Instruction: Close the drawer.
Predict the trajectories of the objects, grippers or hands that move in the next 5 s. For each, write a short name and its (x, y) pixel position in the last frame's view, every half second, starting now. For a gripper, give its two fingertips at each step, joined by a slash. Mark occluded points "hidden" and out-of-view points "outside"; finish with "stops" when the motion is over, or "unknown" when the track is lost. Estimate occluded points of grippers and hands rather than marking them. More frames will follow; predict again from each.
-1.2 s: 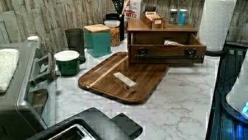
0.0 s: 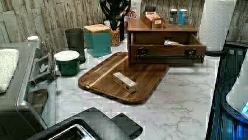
wooden drawer with black handle: (165, 49) (165, 49) (165, 49) (165, 49) (165, 48) (164, 47) (164, 47) (164, 47) (164, 46) (163, 44) (161, 38)
robot gripper: (113, 30)/(115, 30) (121, 42)/(123, 41) (130, 53)/(131, 52) (139, 65)/(139, 62) (146, 65)/(146, 62) (153, 62)/(152, 60) (166, 67)/(165, 64) (168, 65)/(167, 63) (170, 64)/(169, 61) (169, 61)/(168, 59) (163, 56)/(162, 54)

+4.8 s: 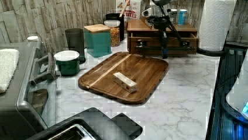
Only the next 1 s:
wooden drawer with black handle: (162, 41) (160, 37) (160, 36)
robot gripper: (165, 59)/(164, 56) (162, 54)/(161, 52) (161, 51)/(160, 49)

